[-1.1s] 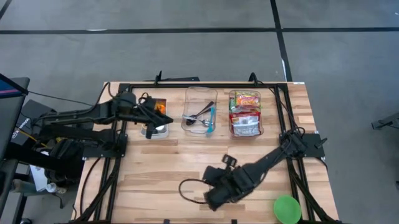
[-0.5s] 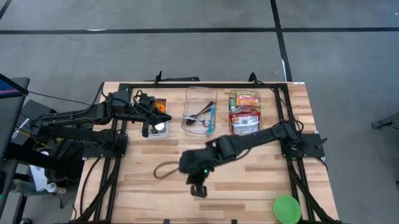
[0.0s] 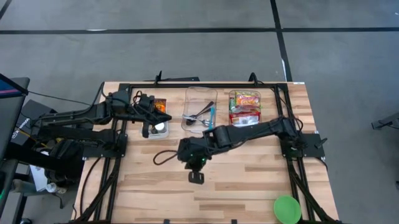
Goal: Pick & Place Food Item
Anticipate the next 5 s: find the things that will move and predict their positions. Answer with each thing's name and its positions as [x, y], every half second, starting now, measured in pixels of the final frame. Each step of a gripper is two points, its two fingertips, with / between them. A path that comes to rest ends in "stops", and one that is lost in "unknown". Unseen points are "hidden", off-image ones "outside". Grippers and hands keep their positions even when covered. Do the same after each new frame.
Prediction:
robot's left gripper: [172, 117]/[172, 118] [172, 107]/[172, 108] [163, 97]/[163, 97] [146, 93]/[146, 94] [149, 98]/[149, 99] [142, 97]/[142, 97] [120, 96]/[120, 97] [118, 96]/[118, 97] [137, 101]/[137, 101] [150, 108]/[150, 108] [151, 108]/[152, 109]
robot's right gripper: [186, 167]/[186, 167] [188, 144]/[188, 144] [204, 114]/[204, 114] [225, 98]/[225, 98] [227, 110]/[227, 110] [242, 113]/[242, 113] [248, 114]/[248, 114] [251, 117]/[251, 117] [256, 117]/[256, 117] stops

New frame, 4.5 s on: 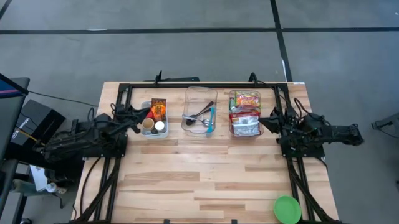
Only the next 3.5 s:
robot's right gripper: [258, 119]/[258, 119] [258, 118]/[258, 118] [256, 118]/[256, 118] [251, 123]/[251, 123] stops

